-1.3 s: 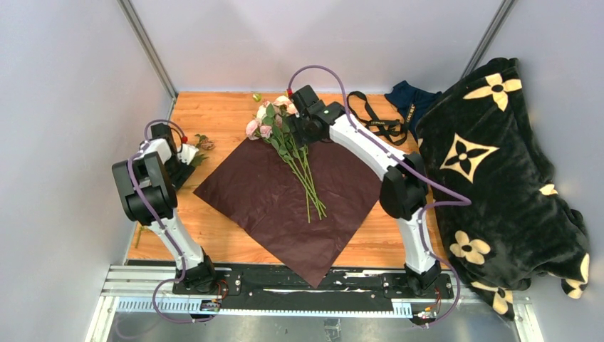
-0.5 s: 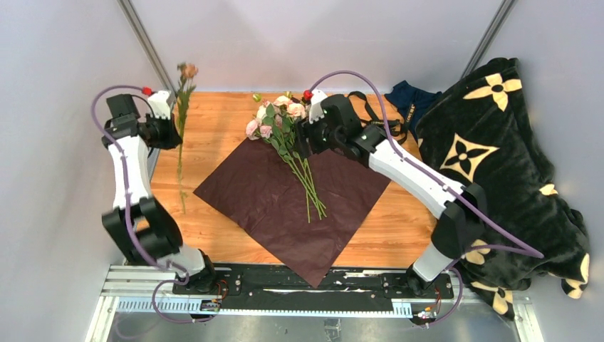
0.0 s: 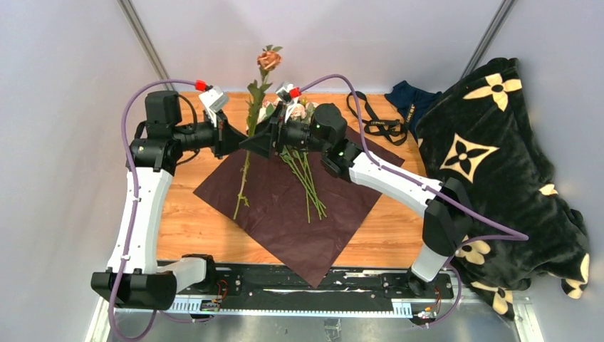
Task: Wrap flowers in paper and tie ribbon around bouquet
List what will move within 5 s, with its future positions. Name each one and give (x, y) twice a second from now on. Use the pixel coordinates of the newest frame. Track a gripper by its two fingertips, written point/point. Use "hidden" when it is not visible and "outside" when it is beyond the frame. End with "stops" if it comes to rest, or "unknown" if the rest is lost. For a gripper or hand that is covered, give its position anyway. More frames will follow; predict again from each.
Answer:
orange rose stem: (256, 121) (271, 116) (286, 110) (299, 110) (307, 140) (309, 147) stops
robot's left gripper: (250, 141)/(250, 141) (255, 146)/(255, 146) (254, 145)/(257, 150) (193, 162)/(219, 172) (200, 194)/(218, 207) (252, 196)/(253, 222) (289, 241)/(275, 262) (308, 254)/(294, 275) (302, 260)/(296, 272) (303, 257)/(297, 270) (308, 233)/(304, 246)
robot's right gripper: (240, 144)/(246, 133) (244, 140)/(246, 135) (249, 127)/(249, 127) (294, 121)/(294, 121) (299, 147)/(306, 145) (308, 162)/(326, 154) (330, 219)/(344, 214) (336, 232)/(350, 228) (341, 252)/(354, 248) (340, 245)/(356, 241) (342, 244)/(359, 243)

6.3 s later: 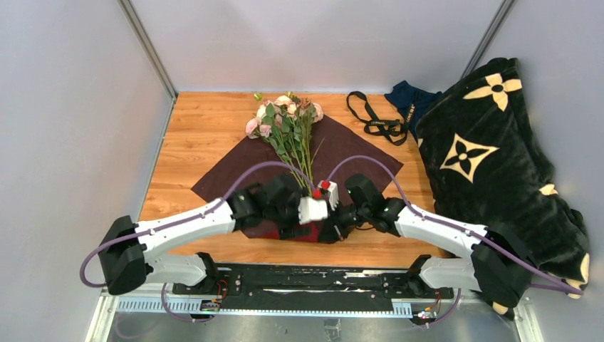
maroon wrapping paper: (296, 181) (296, 179) (295, 177) (295, 175) (295, 174) (295, 174) (295, 174) (295, 173) stops
robot's left gripper: (300, 208)/(302, 233) (269, 200)/(278, 226) (270, 204)/(276, 221) (277, 187)/(285, 204) (282, 185)/(287, 196) (284, 190)/(284, 190) (284, 191)/(284, 191) (284, 187)/(284, 187) (282, 182)/(282, 182) (286, 175)/(288, 180) (278, 211)/(278, 211)
robot's right gripper: (318, 240)/(318, 240) (305, 214)/(305, 214) (305, 201)/(305, 201) (306, 188)/(306, 188) (305, 186)/(305, 186) (326, 165)/(327, 165) (321, 191)/(321, 191) (330, 189)/(330, 189) (316, 202)/(316, 202) (325, 209)/(325, 209) (326, 209)/(326, 209)

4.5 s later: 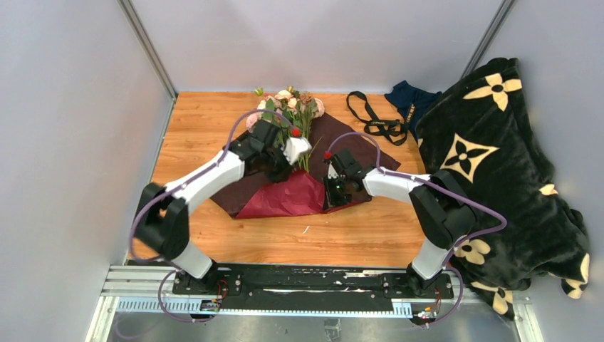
robot's left gripper: (287, 176)/(289, 180) (277, 211)/(277, 211) (243, 216)/(243, 216) (279, 190)/(279, 191) (294, 194)/(294, 196) (295, 193)/(296, 195) (297, 193)/(297, 195) (298, 186)/(299, 190) (295, 180)/(297, 184) stops
robot's right gripper: (325, 209)/(325, 209) (326, 209)/(326, 209) (326, 209)/(326, 209) (327, 210)/(327, 210) (339, 209)/(339, 209) (354, 211)/(365, 215) (341, 201)/(352, 207) (352, 203)/(352, 203) (329, 181)/(329, 181) (333, 204)/(352, 204) (321, 198)/(338, 202)

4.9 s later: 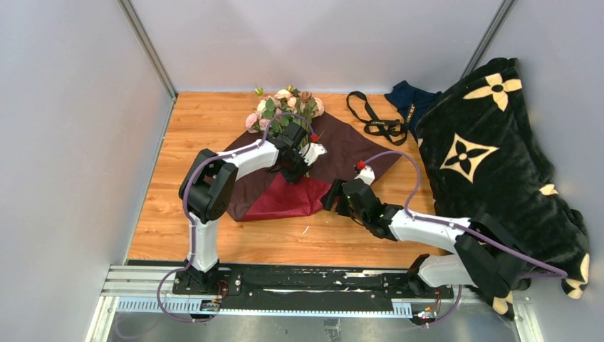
maroon wrapping paper: (293, 169) (283, 169) (273, 169) (267, 169) (263, 169) (262, 169) (262, 169) stops
robot's left gripper: (295, 180)/(298, 184) (295, 180)/(298, 184) (295, 176)/(298, 181) (269, 144)/(279, 149) (263, 160)/(277, 158) (268, 172)/(280, 166) (276, 167)/(276, 167) (265, 179)/(265, 179) stops
robot's right gripper: (322, 198)/(339, 202) (332, 200)/(332, 200) (321, 194)/(321, 194) (315, 197)/(315, 197) (310, 200)/(310, 200) (308, 199)/(308, 199) (308, 201)/(309, 196) (303, 218)/(308, 204) (292, 193)/(292, 193) (328, 235)/(328, 235) (308, 185)/(319, 187)

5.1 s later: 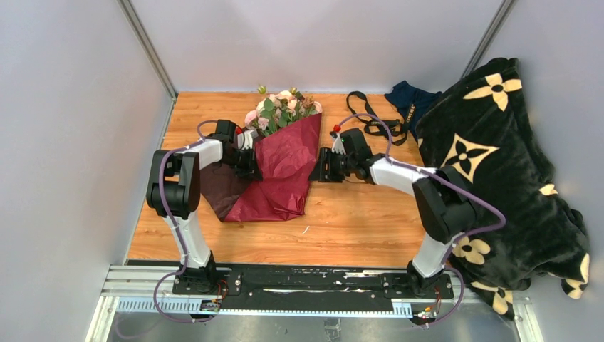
robot's left gripper: (262, 179)/(262, 179) (254, 175)/(262, 175) (291, 170)/(295, 193) (300, 191)/(296, 207) (293, 203)/(293, 204) (290, 207)/(290, 207) (290, 208)/(290, 208) (290, 213)/(290, 213) stops
robot's right gripper: (308, 180)/(316, 181) (295, 187)/(295, 187) (296, 192)/(296, 192) (295, 192)/(295, 192) (296, 191)/(296, 191) (313, 161)/(324, 165) (307, 168)/(307, 168) (312, 152)/(316, 154) (304, 213)/(312, 214) (298, 219)/(298, 219) (306, 225)/(306, 225)

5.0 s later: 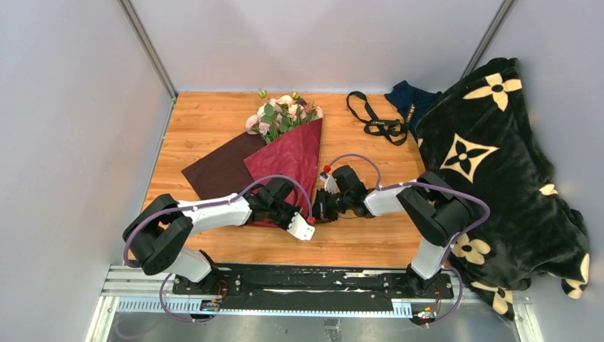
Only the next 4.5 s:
robot's left gripper: (292, 216)/(292, 216) (290, 215)/(290, 215) (289, 210)/(285, 220) (276, 219)/(271, 228) (286, 209)/(286, 212) (282, 221)/(281, 224) (282, 219)/(280, 225) (177, 168)/(199, 168) (201, 198)/(216, 186) (220, 191)/(220, 191)
robot's right gripper: (305, 224)/(305, 224) (312, 218)/(312, 218) (299, 211)/(299, 211) (302, 213)/(302, 213) (302, 213)/(302, 213) (300, 213)/(300, 213) (282, 212)/(282, 212) stops

